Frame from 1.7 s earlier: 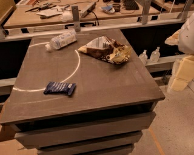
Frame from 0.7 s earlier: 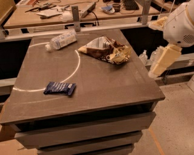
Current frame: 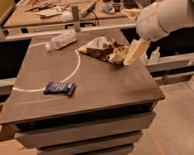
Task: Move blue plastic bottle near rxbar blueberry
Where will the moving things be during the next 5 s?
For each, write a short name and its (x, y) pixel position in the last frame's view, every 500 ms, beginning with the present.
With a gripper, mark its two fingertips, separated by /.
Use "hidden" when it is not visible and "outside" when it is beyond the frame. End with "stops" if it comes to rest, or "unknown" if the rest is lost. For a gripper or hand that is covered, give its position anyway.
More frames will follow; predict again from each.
robot gripper: (126, 64)/(121, 11) (117, 62)/(110, 9) (109, 61)/(104, 9) (103, 54)/(97, 9) (94, 50)/(88, 6) (86, 48)/(78, 5) (81, 50)/(71, 10) (78, 49)/(68, 12) (74, 47)/(63, 11) (72, 46)/(59, 10) (69, 45)/(55, 8)

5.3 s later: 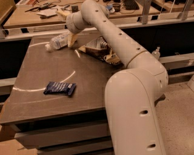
clear plastic bottle with blue label: (62, 41) (62, 41) (60, 40) (57, 39) stops
robot gripper: (70, 47)/(56, 12) (68, 47)/(56, 15) (62, 43)/(55, 25) (56, 38)/(54, 32) (52, 37)/(51, 33) (56, 40)/(51, 30) (69, 49)/(51, 18) (70, 50)/(50, 17) (67, 53)/(48, 19) (61, 56)/(45, 22) (55, 55)/(40, 19)

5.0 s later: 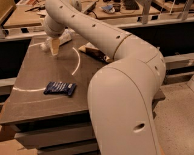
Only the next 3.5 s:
robot gripper: (55, 55)/(40, 19) (49, 52)/(36, 18) (44, 51)/(34, 29) (39, 46)/(35, 38) (34, 46)/(32, 42) (36, 42)/(34, 38) (43, 34)/(41, 30) (55, 46)/(46, 16)

